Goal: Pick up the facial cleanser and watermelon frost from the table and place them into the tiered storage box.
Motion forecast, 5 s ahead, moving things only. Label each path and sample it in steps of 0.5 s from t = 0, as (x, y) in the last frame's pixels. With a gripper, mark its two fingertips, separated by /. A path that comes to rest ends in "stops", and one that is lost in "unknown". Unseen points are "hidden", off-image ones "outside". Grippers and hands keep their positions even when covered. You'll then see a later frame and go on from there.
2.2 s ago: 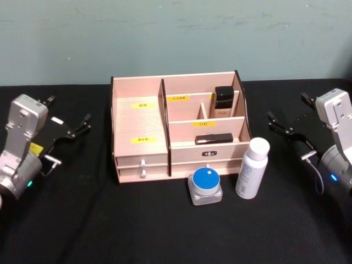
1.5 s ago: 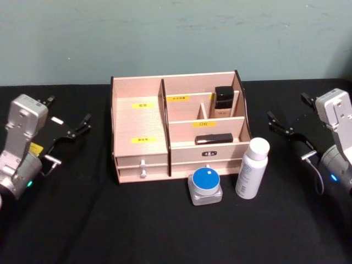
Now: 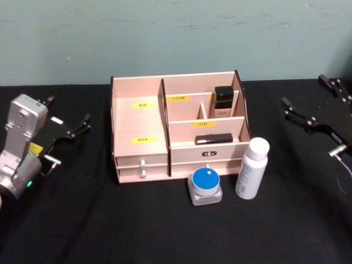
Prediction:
white bottle: (252, 169) (252, 169) (252, 169) (252, 169) (252, 169) (252, 169) (252, 169) (252, 169) (253, 169) (254, 168) (253, 157)
robot's right gripper: (286, 101)/(322, 79) (280, 136)/(314, 107) (266, 174)/(295, 145) (259, 182)/(286, 156) (251, 176)/(277, 151) (246, 172)/(271, 147) (241, 170)/(266, 145) (241, 170)/(266, 145) (244, 165)/(262, 148) (245, 164)/(261, 149) (246, 156)/(263, 140)

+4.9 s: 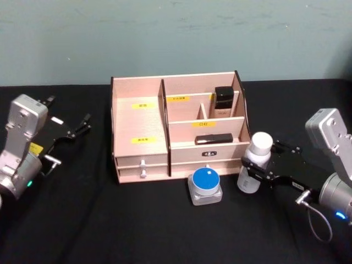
white bottle: (255, 163) (244, 133) (219, 108) (204, 96) (197, 91) (191, 85) (189, 97) (187, 103) (186, 102) stops
robot's right gripper: (246, 160)/(262, 145) (236, 131)/(253, 113) (203, 103)/(221, 85) (188, 87)/(205, 70) (180, 82)/(197, 66) (180, 82)/(197, 67) (179, 96)/(195, 81) (179, 104)/(194, 89) (179, 104)/(194, 89) (176, 108)/(197, 88) (178, 100)/(204, 75)

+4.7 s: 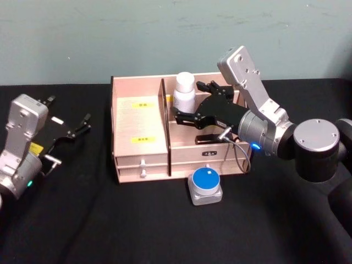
robot's right gripper: (175, 110)/(199, 86) (184, 95)/(210, 69) (208, 129)/(235, 99) (221, 183)/(249, 153) (217, 211)/(243, 184) (208, 206)/(234, 180) (198, 199)/(224, 175) (193, 196)/(219, 173) (194, 194)/(221, 171) (193, 194)/(220, 171) (194, 192)/(217, 172)

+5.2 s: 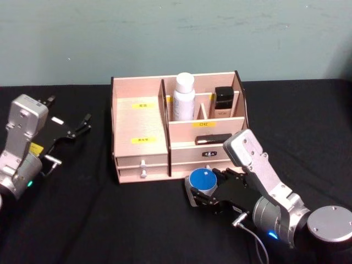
clear jar with blue lid: (202, 188) (192, 178) (183, 169) (173, 158) (161, 143) (149, 127) (146, 123) (145, 121) (146, 123) stops
robot's right gripper: (196, 190)/(215, 174) (196, 190)/(215, 174) (187, 188)/(206, 168) (163, 156)/(183, 137) (147, 136)/(168, 119) (139, 128)/(160, 112) (138, 122)/(159, 107) (137, 123)/(157, 107) (138, 124)/(159, 109) (134, 128)/(163, 106) (141, 106)/(173, 80)

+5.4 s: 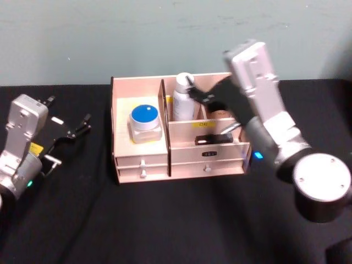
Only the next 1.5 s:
robot's right gripper: (192, 79)/(230, 55) (255, 80)/(295, 63) (266, 109)/(303, 94) (263, 122)/(298, 107)

